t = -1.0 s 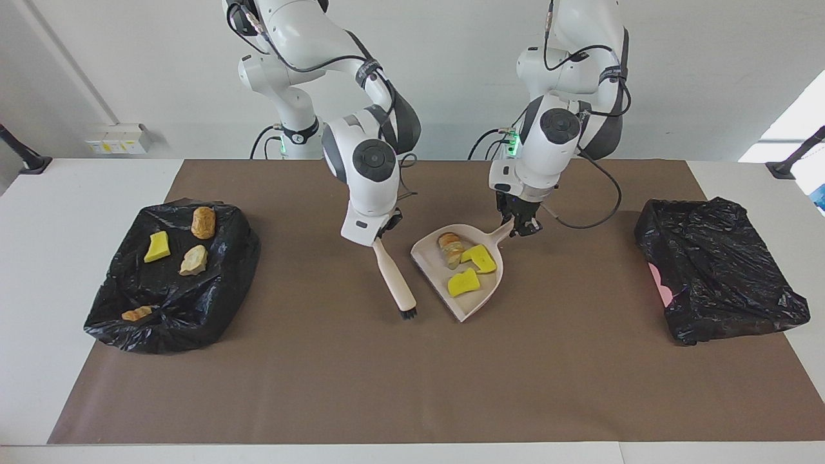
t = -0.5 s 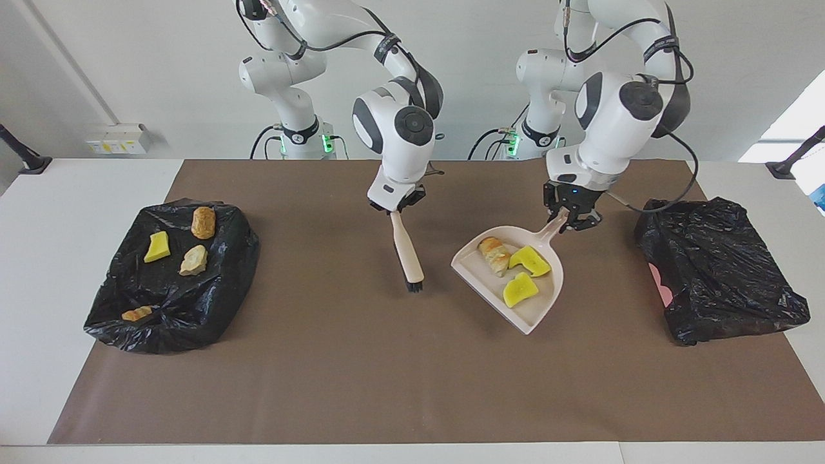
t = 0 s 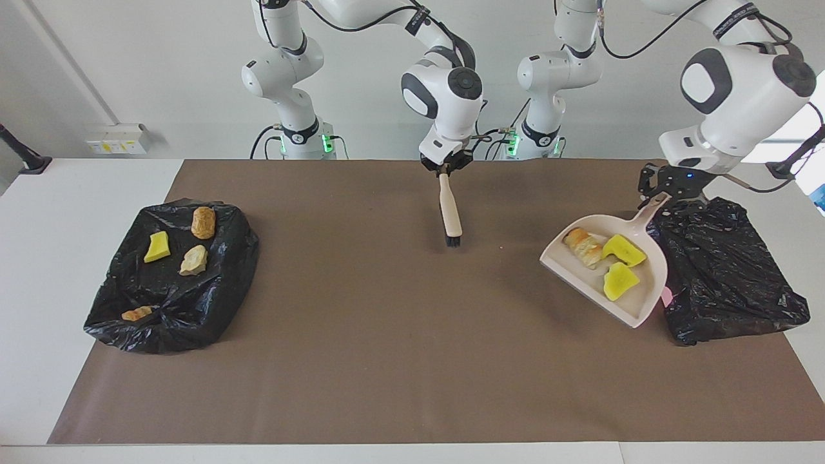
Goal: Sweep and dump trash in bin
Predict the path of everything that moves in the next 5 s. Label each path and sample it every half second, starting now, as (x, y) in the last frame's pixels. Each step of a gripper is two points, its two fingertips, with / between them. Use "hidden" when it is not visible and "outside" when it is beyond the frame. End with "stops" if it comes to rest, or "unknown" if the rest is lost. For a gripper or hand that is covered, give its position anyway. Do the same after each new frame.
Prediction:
pale pink dustpan: (608, 266) (699, 243) (751, 238) (763, 234) (772, 230) (779, 224) (744, 227) (667, 254) (587, 282) (507, 311) (463, 324)
piece of bread: (583, 246) (669, 229) (716, 224) (711, 226) (681, 236) stops
yellow sponge piece: (624, 250) (712, 230) (763, 225) (757, 229) (733, 235) (721, 240) (727, 245) stops
yellow sponge piece: (620, 280) (713, 259) (760, 252) (741, 252) (719, 260) (726, 263) stops
left gripper: (437, 177)/(449, 175) (444, 178)/(455, 177) (437, 172)/(464, 172) (412, 166)/(451, 163) (353, 171)/(396, 164) (270, 189)/(320, 178) (203, 190)/(256, 182) (178, 179)/(232, 176) (162, 171)/(217, 171) (171, 171)/(226, 170) (177, 168)/(230, 168)
right gripper: (643, 204)/(659, 213) (729, 186)/(744, 196) (792, 181)/(807, 192) outside outside outside outside outside (588, 214)/(608, 217) (500, 247)/(518, 249) (457, 265)/(474, 267)

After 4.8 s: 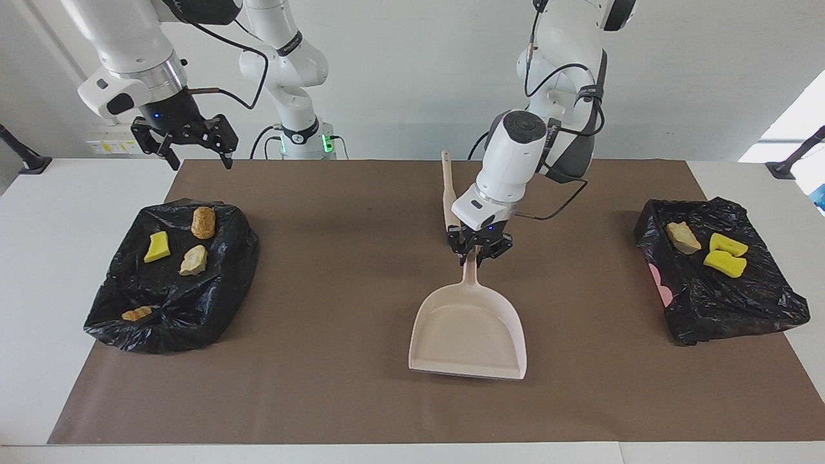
pale pink dustpan: (468, 325) (457, 324) (447, 324) stops
right gripper: (462, 264)/(478, 266) (453, 266)/(469, 268) (445, 268)/(462, 270) (446, 262)/(486, 264) (512, 235)/(554, 236) (577, 209)/(621, 211) (611, 191)/(659, 194) (642, 168)/(694, 169) (625, 160)/(679, 161) (625, 163)/(677, 164) (622, 164)/(672, 164)

